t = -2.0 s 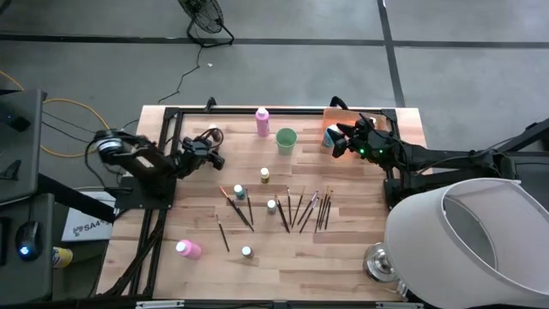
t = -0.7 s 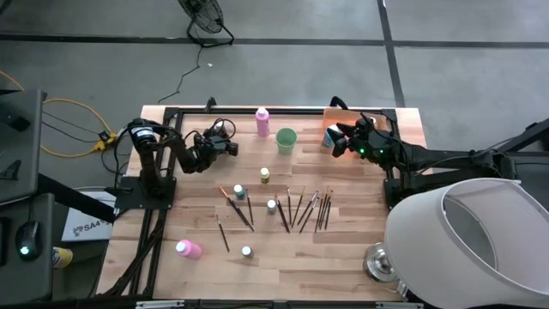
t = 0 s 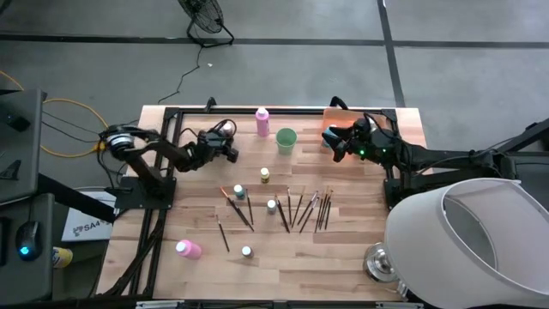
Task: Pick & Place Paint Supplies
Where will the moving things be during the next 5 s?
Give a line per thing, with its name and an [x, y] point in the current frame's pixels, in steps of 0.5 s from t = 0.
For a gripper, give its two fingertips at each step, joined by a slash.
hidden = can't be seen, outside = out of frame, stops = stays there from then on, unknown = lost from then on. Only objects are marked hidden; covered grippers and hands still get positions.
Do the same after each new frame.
dark purple paint bottle: [227, 132] [229, 133] [232, 135] [242, 130] [245, 129] [247, 130] [248, 130] [260, 121] hidden hidden hidden
robot's left gripper: [229, 136]/[233, 139] [231, 137]/[235, 140] [237, 139]/[240, 143] [245, 135]/[247, 140] [250, 130]/[251, 136] [249, 132]/[251, 138] [249, 134]/[250, 140] [247, 130]/[250, 140] [243, 126]/[247, 139] stops
robot's right gripper: [322, 134]/[328, 128] [305, 126]/[312, 117] [273, 132]/[278, 120] [257, 134]/[261, 123] [247, 122]/[252, 110] [242, 131]/[248, 120] [244, 128]/[247, 122] [253, 122]/[256, 117] [307, 90]/[313, 88] [321, 105]/[328, 104] [350, 107]/[357, 108]

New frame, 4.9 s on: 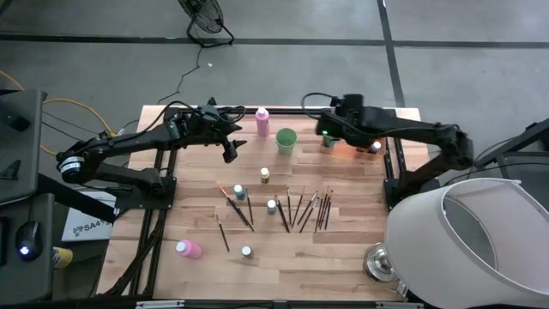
robot's left gripper: [242, 128]/[246, 141] [242, 128]/[246, 141] [242, 128]/[246, 141] [242, 128]/[246, 141] [242, 128]/[246, 141] [242, 128]/[246, 141] [242, 128]/[246, 141] [242, 128]/[246, 141] [242, 128]/[246, 141] [242, 135]/[245, 148] [236, 165]/[234, 177]
robot's right gripper: [345, 106]/[351, 106] [361, 116]/[367, 117] [369, 125]/[375, 127] [370, 131]/[376, 133] [371, 128]/[377, 131] [369, 130]/[375, 132] [368, 132]/[375, 135] [368, 134]/[376, 138] [364, 124]/[374, 128] [333, 119]/[343, 118] [326, 130]/[335, 127]

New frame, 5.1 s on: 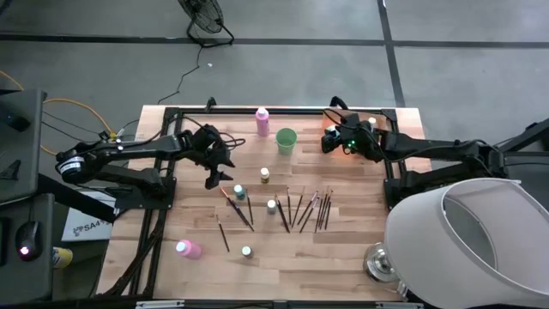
teal paint bottle: [239, 192] [239, 192] [239, 192] [239, 193] [239, 193] [239, 193] [239, 193] [240, 193] [252, 180] [261, 169] [262, 166]
robot's left gripper: [234, 167]/[232, 179] [229, 171]/[227, 183] [238, 173]/[235, 185] [238, 184]/[232, 194] [243, 192]/[235, 203] [245, 190]/[238, 201] [244, 193]/[239, 201] [244, 194]/[240, 199] [257, 180]/[255, 186] [263, 172]/[261, 177] [262, 168]/[261, 174]
robot's right gripper: [325, 131]/[335, 127] [324, 132]/[333, 129] [324, 132]/[333, 129] [324, 132]/[333, 129] [324, 133]/[333, 129] [324, 133]/[333, 130] [324, 133]/[333, 130] [322, 135]/[331, 131] [298, 145]/[303, 139] [277, 162]/[281, 152] [268, 163]/[271, 152]

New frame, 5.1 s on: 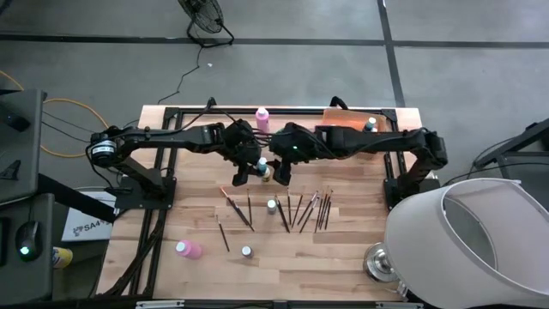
teal paint bottle: [262, 166] [262, 165] [261, 165] [262, 164] [269, 160] [296, 144] [329, 118] [330, 125] [336, 125] hidden hidden
robot's right gripper: [267, 163]/[271, 152] [264, 166]/[267, 153] [257, 168]/[261, 154] [261, 162]/[263, 156] [263, 160]/[266, 155] [300, 130]/[305, 126] [347, 103]/[353, 101] [355, 113]/[362, 112] [358, 116]/[365, 116] stops

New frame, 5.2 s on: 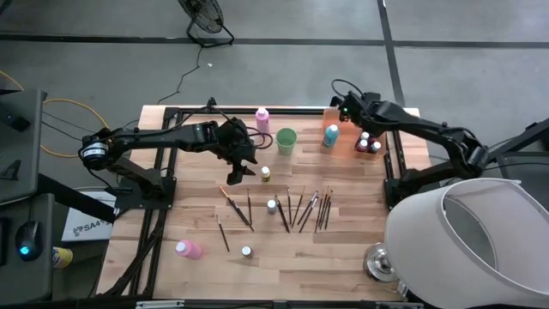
robot's left gripper: [257, 164]/[255, 174] [257, 164]/[255, 174] [256, 164]/[254, 175] [256, 164]/[255, 174] [256, 164]/[255, 175] [256, 164]/[255, 175] [254, 166]/[252, 177] [257, 169]/[255, 180] [258, 171]/[257, 181] [263, 174]/[262, 184] [269, 173]/[268, 183]
robot's right gripper: [363, 112]/[370, 113] [365, 122]/[371, 123] [368, 127]/[374, 128] [367, 128]/[374, 129] [365, 129]/[374, 130] [365, 119]/[377, 122] [339, 107]/[349, 106] [327, 119]/[337, 115] [319, 124]/[328, 118] [310, 134]/[317, 126] [300, 142]/[307, 134]

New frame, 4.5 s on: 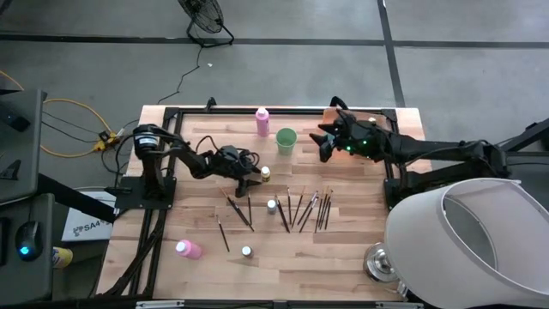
yellow paint bottle: [265, 174] [266, 173] [266, 172] [268, 170] [271, 167] [275, 163] [278, 160] [279, 160] hidden hidden hidden
robot's left gripper: [263, 174]/[262, 184] [269, 173]/[268, 183] [269, 175]/[268, 180] [269, 175]/[269, 180] [274, 170]/[274, 176] [278, 164]/[277, 170] [278, 164]/[277, 170] [278, 164]/[277, 171] [275, 157]/[274, 169] stops
robot's right gripper: [310, 134]/[317, 126] [300, 142]/[307, 134] [288, 160]/[293, 151] [284, 154]/[289, 144] [278, 167]/[281, 155] [275, 165]/[277, 152] [276, 161]/[278, 152] [276, 160]/[278, 155] [290, 145]/[293, 140] [327, 104]/[332, 102] [346, 104]/[353, 104]

